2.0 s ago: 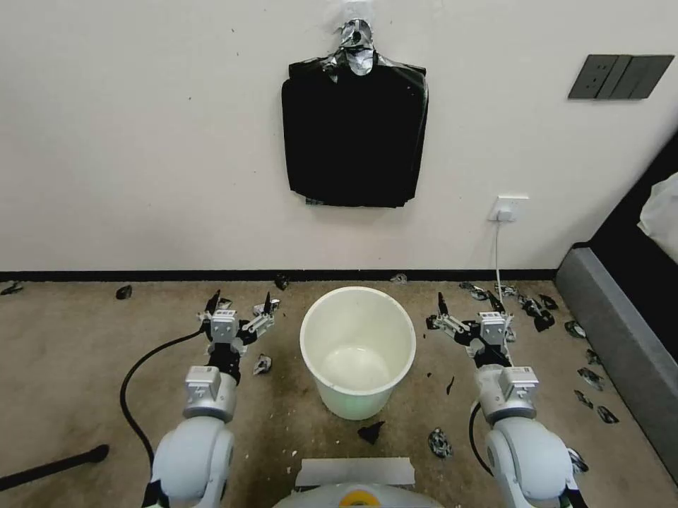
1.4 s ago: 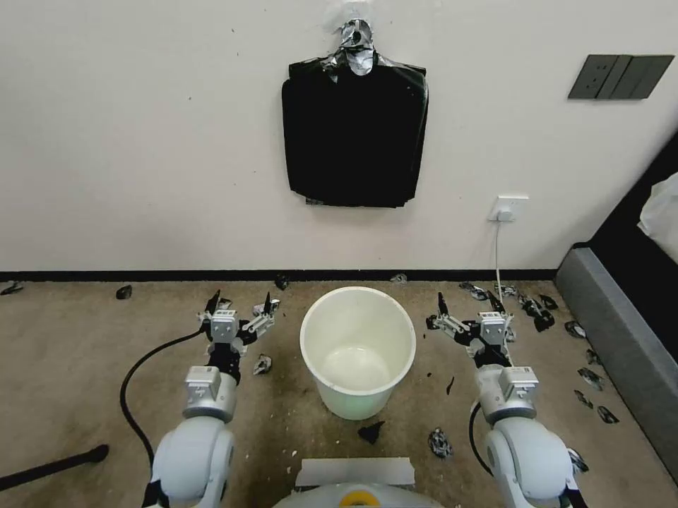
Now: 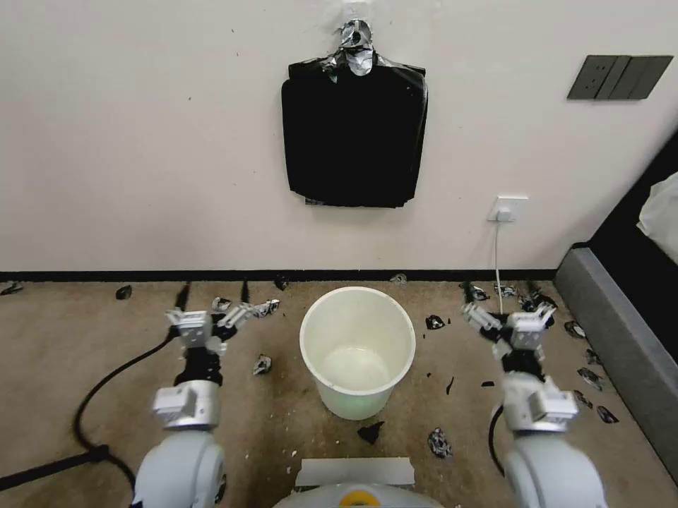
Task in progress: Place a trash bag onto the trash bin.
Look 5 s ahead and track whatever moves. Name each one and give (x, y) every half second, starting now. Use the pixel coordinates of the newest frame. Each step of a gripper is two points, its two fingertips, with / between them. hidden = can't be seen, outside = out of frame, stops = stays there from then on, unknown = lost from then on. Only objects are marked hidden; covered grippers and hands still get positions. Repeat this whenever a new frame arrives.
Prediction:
robot's left gripper: (188, 283)/(243, 279) (202, 287)/(256, 285) (202, 294)/(256, 295) (184, 298)/(240, 295) (177, 296)/(233, 291) (169, 292)/(226, 286) (170, 293)/(227, 286) (173, 295)/(229, 289) (181, 295)/(236, 288) (188, 295)/(242, 288) (190, 290)/(246, 284)
robot's right gripper: (525, 280)/(466, 280) (507, 288)/(453, 288) (423, 189)/(394, 174) (380, 101)/(372, 61) (360, 73)/(352, 30) (356, 49)/(352, 26) (360, 40)/(360, 40) (341, 72)/(341, 72) (334, 153)/(334, 152) (330, 195)/(330, 195) (330, 226)/(330, 226)

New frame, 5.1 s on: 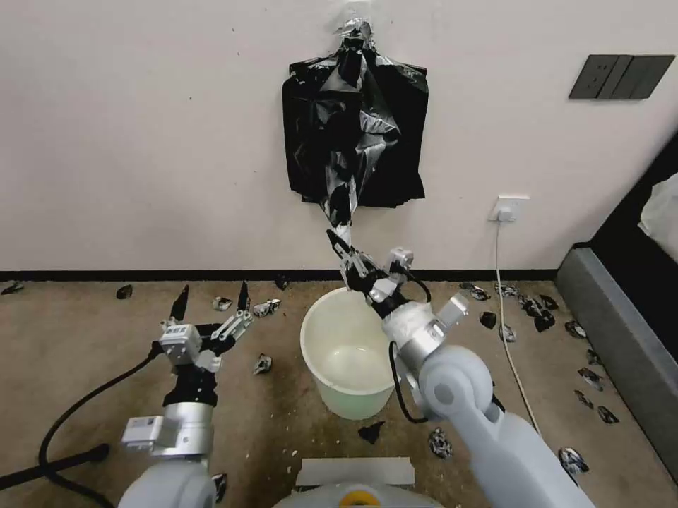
black plastic trash bag: (352, 130) (351, 135) (350, 139) (349, 139) (349, 138) (350, 138) (351, 138) (351, 138) (350, 138) (347, 141) (344, 143)
robot's left gripper: (190, 290)/(246, 284) (192, 287)/(248, 282) (200, 275)/(257, 273) (219, 215)/(273, 221) (276, 184)/(324, 193) (310, 174)/(352, 182) (329, 172)/(348, 175) (337, 174)/(338, 174) (307, 155)/(307, 155) (310, 156)/(310, 156) (302, 144)/(303, 145)
robot's right gripper: (330, 231)/(330, 231) (329, 249)/(329, 249) (320, 266)/(320, 266) (311, 256)/(311, 256) (326, 246)/(326, 246) (334, 243)/(334, 243) (339, 241)/(339, 241) (345, 234)/(345, 234) (386, 238)/(370, 242) (430, 185)/(382, 210) (379, 138)/(333, 179)

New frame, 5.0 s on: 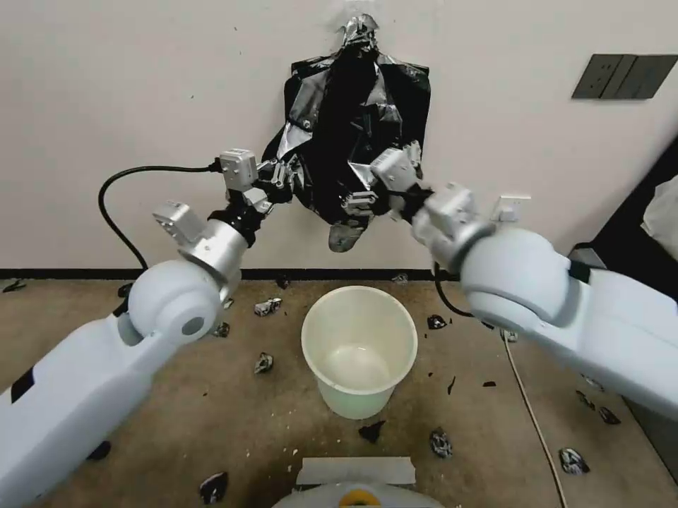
black plastic trash bag: (344, 143) (344, 142) (346, 139) (347, 139) (345, 146) (346, 165) (348, 213) (359, 254) (374, 280) (371, 309) (370, 331)
robot's left gripper: (302, 144)/(303, 145) (311, 141)/(311, 141) (317, 140)/(317, 140) (322, 145)/(322, 145) (306, 164)/(306, 164) (299, 178)/(299, 178) (295, 201)/(295, 201) (315, 217)/(315, 217) (343, 252)/(343, 252) (333, 291)/(333, 291) (341, 328)/(341, 328)
robot's right gripper: (379, 138)/(333, 179) (379, 129)/(339, 173) (381, 141)/(354, 173) (392, 146)/(386, 151) (386, 141)/(386, 141) (403, 171)/(402, 171) (400, 216)/(400, 216) (419, 247)/(418, 247) (442, 264)/(442, 264) (422, 304)/(422, 304) (433, 347)/(433, 347)

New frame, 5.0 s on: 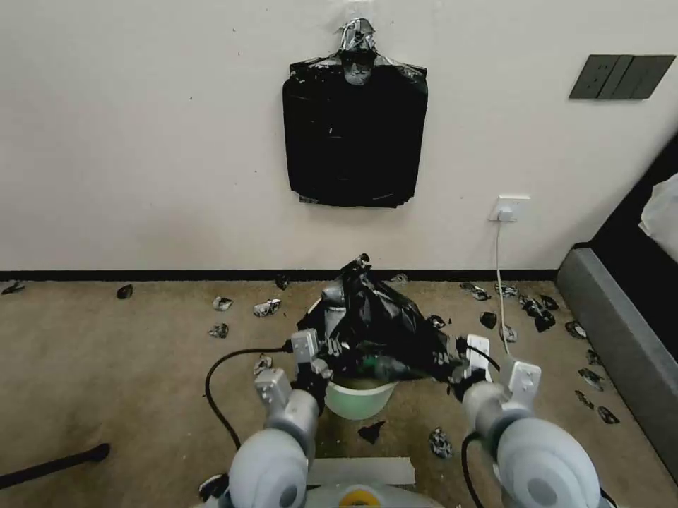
black plastic trash bag: (370, 331) (369, 343) (364, 362) (362, 360) (362, 365) (363, 370) stops
robot's left gripper: (341, 328)/(341, 328) (317, 356)/(317, 356) (307, 369)/(307, 369) (302, 365)/(302, 365) (296, 365)/(296, 365) (287, 372)/(298, 371) (266, 378)/(300, 376) (266, 373)/(306, 384) (235, 359)/(278, 383) (210, 328)/(262, 345) (186, 329)/(244, 339)
robot's right gripper: (433, 347)/(433, 347) (432, 364)/(432, 364) (421, 375)/(421, 374) (418, 380)/(418, 380) (425, 387)/(424, 387) (432, 396)/(419, 393) (450, 407)/(412, 400) (454, 406)/(407, 398) (472, 396)/(423, 396) (446, 310)/(407, 329) (396, 276)/(370, 300)

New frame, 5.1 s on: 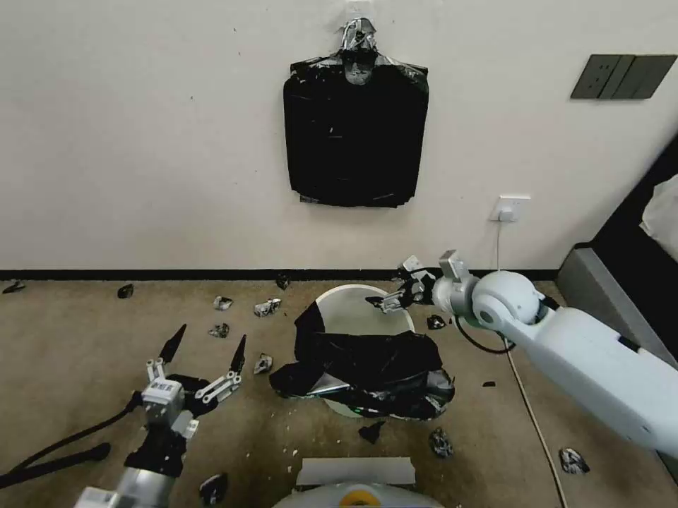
black plastic trash bag: (363, 371) (363, 371) (360, 368) (353, 358) (351, 350) (351, 349) (349, 356) (346, 361) stops
pale green trash bin: (357, 350) (357, 350) (357, 346) (356, 336) (365, 332) (374, 336) (371, 345) stops
robot's left gripper: (188, 330)/(246, 340) (192, 329)/(249, 338) (192, 326)/(249, 335) (188, 324)/(245, 329) (191, 321)/(247, 324) (196, 317)/(253, 319) (195, 318)/(251, 320) (192, 321)/(249, 322) (192, 320)/(248, 320) (175, 320)/(232, 317) (175, 318)/(232, 315)
robot's right gripper: (391, 276)/(366, 298) (383, 286)/(367, 302) (369, 299)/(365, 303) (378, 289)/(376, 290) (408, 295)/(406, 295) (426, 320)/(424, 319) (422, 337)/(420, 336) (421, 338)/(412, 335) (433, 317)/(400, 309) (364, 333)/(321, 367) (344, 338)/(310, 371)

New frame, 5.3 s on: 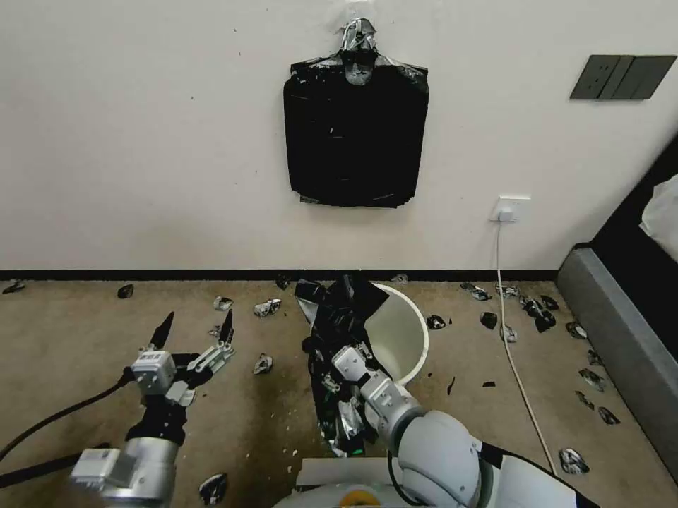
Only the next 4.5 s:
black plastic trash bag: (343, 359) (346, 358) (349, 358) (350, 355) (351, 352) (352, 349) (353, 335) (354, 320) (356, 304) (364, 284)
pale green trash bin: (369, 347) (369, 347) (369, 347) (369, 347) (369, 347) (369, 347) (368, 346) (366, 345) (365, 344) (365, 325)
robot's left gripper: (175, 317)/(231, 314) (177, 317)/(233, 314) (219, 320)/(272, 323) (258, 329)/(306, 333) (291, 334)/(334, 334) (298, 336)/(336, 334) (315, 347)/(330, 346) (316, 340)/(317, 339) (308, 317)/(310, 317) (307, 294)/(309, 295)
robot's right gripper: (343, 340)/(320, 361) (330, 350)/(328, 352) (357, 317)/(357, 317) (361, 317)/(361, 317) (373, 310)/(373, 310) (375, 310)/(375, 310) (376, 310)/(376, 310) (378, 305)/(377, 305) (402, 261)/(402, 261) (429, 261)/(429, 261)

